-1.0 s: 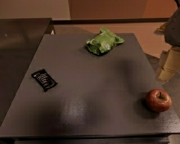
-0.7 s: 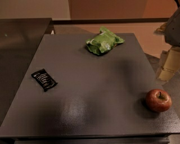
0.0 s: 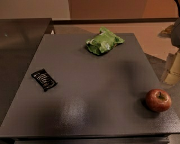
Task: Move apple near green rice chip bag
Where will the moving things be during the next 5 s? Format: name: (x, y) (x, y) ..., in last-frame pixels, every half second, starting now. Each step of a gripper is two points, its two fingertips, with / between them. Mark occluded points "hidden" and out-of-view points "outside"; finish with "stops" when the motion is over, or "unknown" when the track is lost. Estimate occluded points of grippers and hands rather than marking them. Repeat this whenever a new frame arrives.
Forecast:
red apple: (159, 101) (159, 101) (159, 101) (159, 101) (159, 101) (159, 101) (153, 91) (144, 76) (135, 60) (129, 48) (125, 42)
robot gripper: (164, 87)/(159, 35) (166, 98)/(159, 48) (169, 110)/(159, 60) (166, 113)/(156, 68) (161, 118)/(151, 78) (156, 113)/(149, 86) (148, 101)/(144, 79) (138, 85)/(138, 66) (128, 68)/(129, 51) (121, 55)/(123, 42) (118, 48)/(120, 37)

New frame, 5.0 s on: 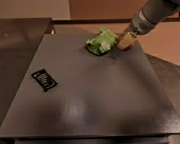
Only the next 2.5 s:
red apple: (125, 42) (124, 45) (123, 48) (122, 48) stops
robot gripper: (118, 48)/(120, 37) (117, 49)/(119, 39) (116, 52)/(118, 42) (116, 54)/(118, 41) (115, 57)/(118, 41) (115, 58)/(118, 40)

